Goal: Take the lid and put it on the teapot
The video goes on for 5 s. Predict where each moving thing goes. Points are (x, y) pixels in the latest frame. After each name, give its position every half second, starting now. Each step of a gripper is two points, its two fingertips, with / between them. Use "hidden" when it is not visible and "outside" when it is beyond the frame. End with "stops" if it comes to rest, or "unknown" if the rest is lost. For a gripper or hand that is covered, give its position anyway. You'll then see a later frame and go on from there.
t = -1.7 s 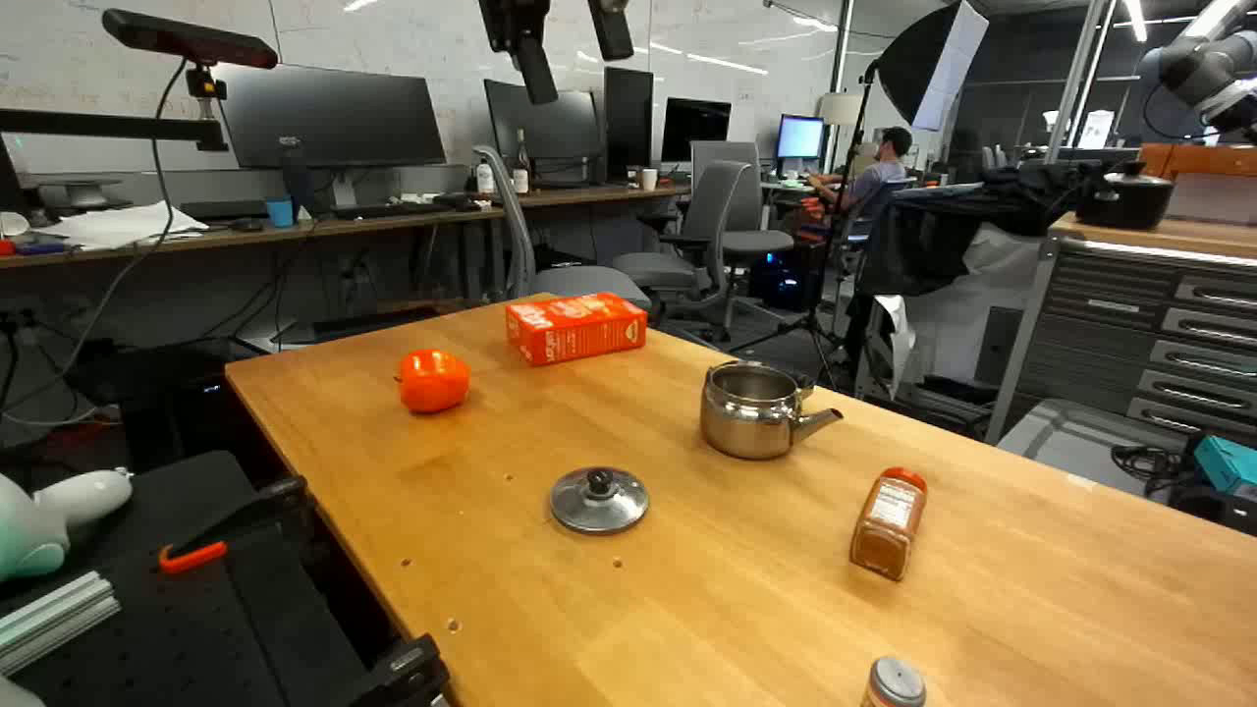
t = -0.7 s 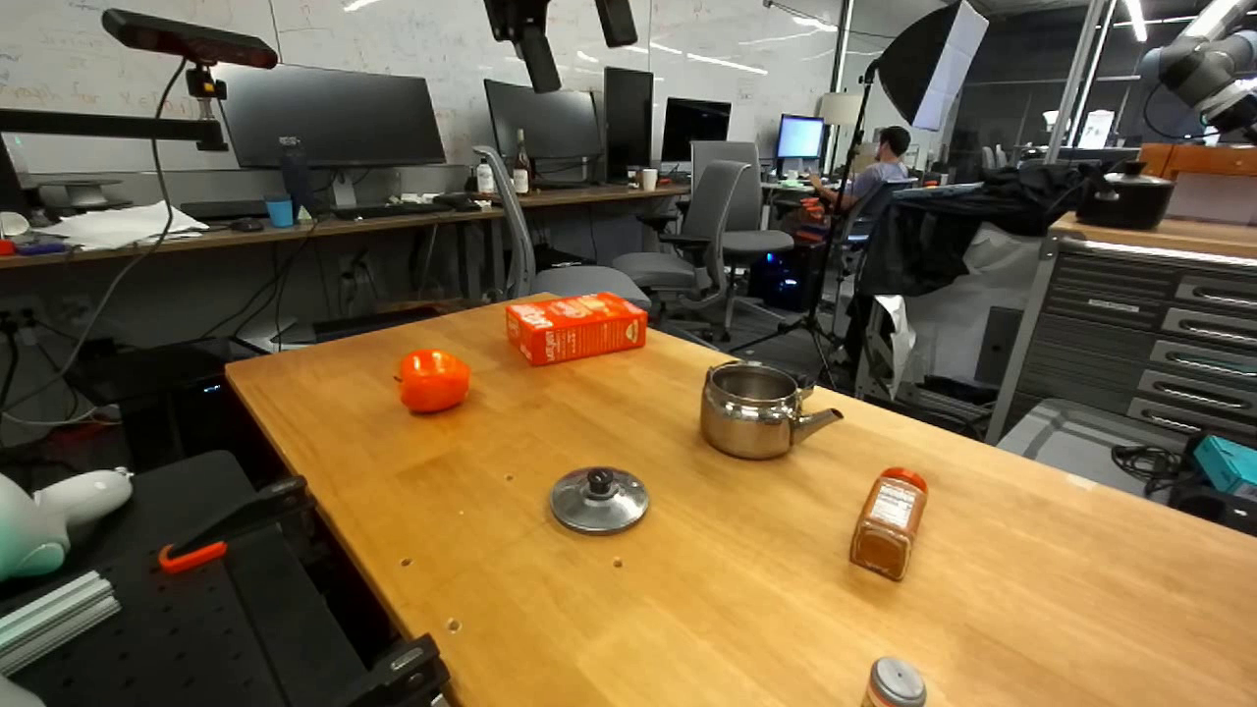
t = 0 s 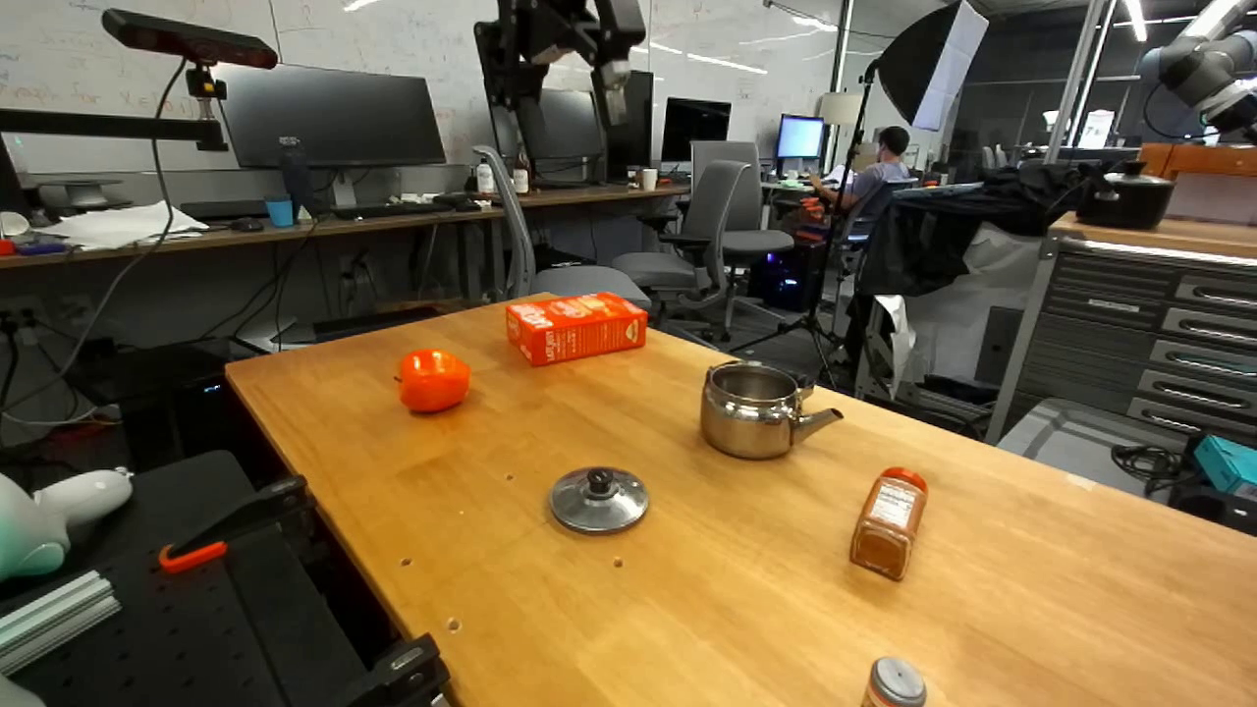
gripper: (619, 124)/(546, 152) (627, 225)/(556, 230) (626, 297)/(562, 282) (630, 329)/(568, 305) (632, 368)/(572, 341) (636, 409)/(578, 378) (637, 450)/(581, 415) (636, 474)/(578, 442) (632, 484)/(574, 453) (632, 491)/(578, 461) (620, 496)/(593, 480)

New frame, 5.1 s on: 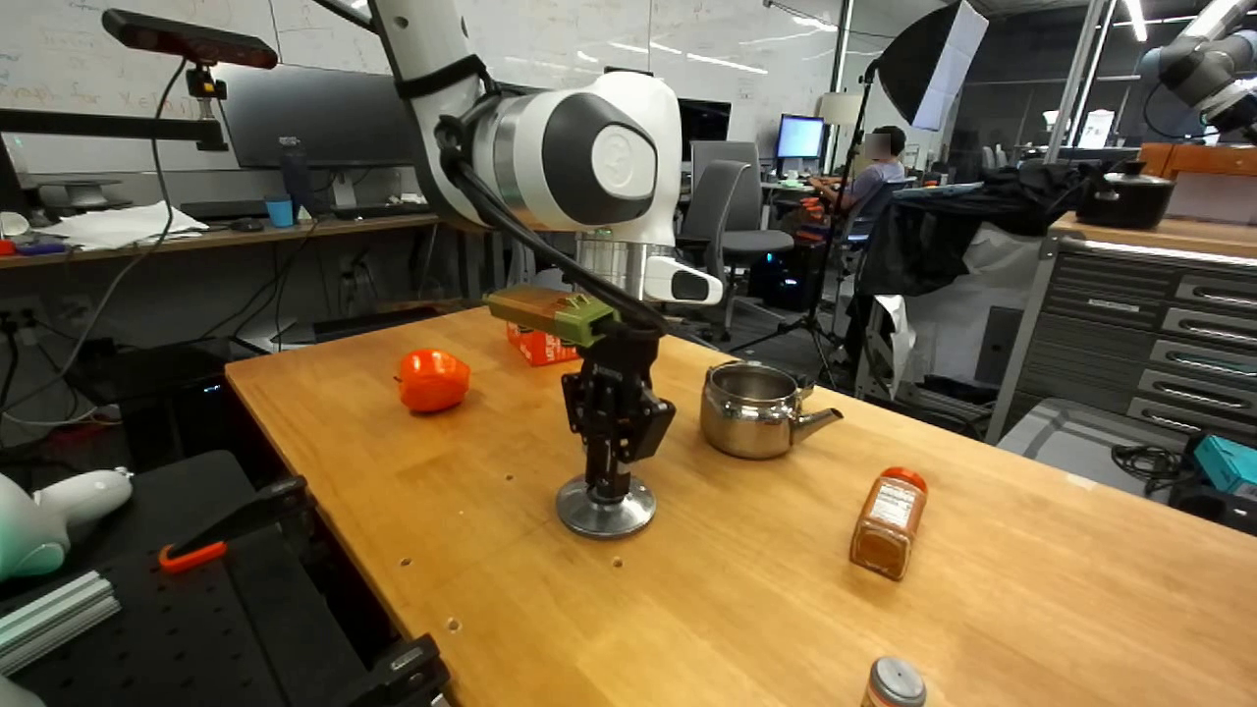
round metal lid with black knob: (605, 505) (605, 505) (615, 482) (624, 446) (634, 393) (657, 343) (682, 297) (717, 268) (752, 266) (768, 296) (770, 323)
gripper: (618, 495)/(595, 482) (617, 493)/(599, 483) (621, 482)/(604, 473) (633, 438)/(616, 430) (645, 380)/(627, 374) (664, 324)/(645, 321) (693, 282)/(673, 280) (733, 246)/(713, 245) (768, 250)/(747, 250) (784, 282)/(764, 280) (784, 313)/(764, 310)

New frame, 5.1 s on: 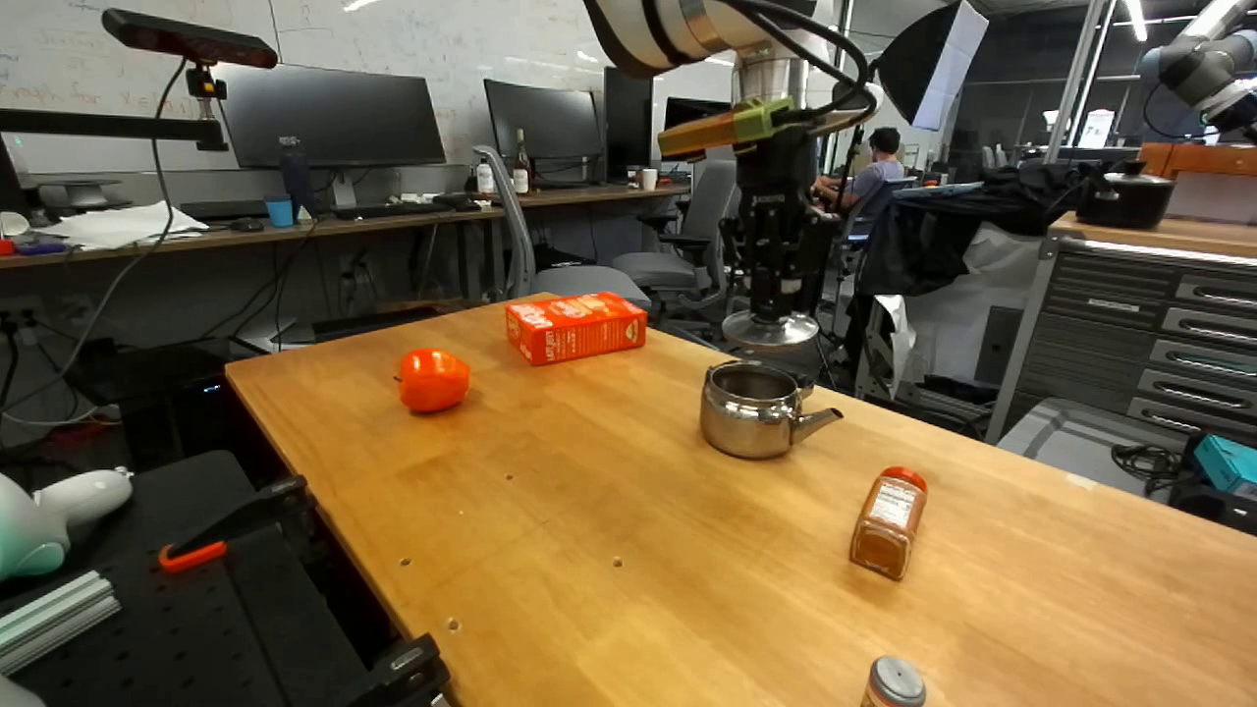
round metal lid with black knob: (770, 326) (762, 344) (760, 361) (754, 368) (750, 371) (752, 372) (754, 377) (746, 380) (739, 377) stops
gripper: (783, 316)/(763, 314) (773, 333)/(755, 330) (772, 351)/(754, 347) (767, 356)/(749, 353) (761, 360)/(743, 357) (766, 359)/(748, 356) (766, 367)/(749, 364) (760, 371)/(742, 368) (764, 372)/(734, 365) (774, 355)/(716, 344) (759, 335)/(699, 324)

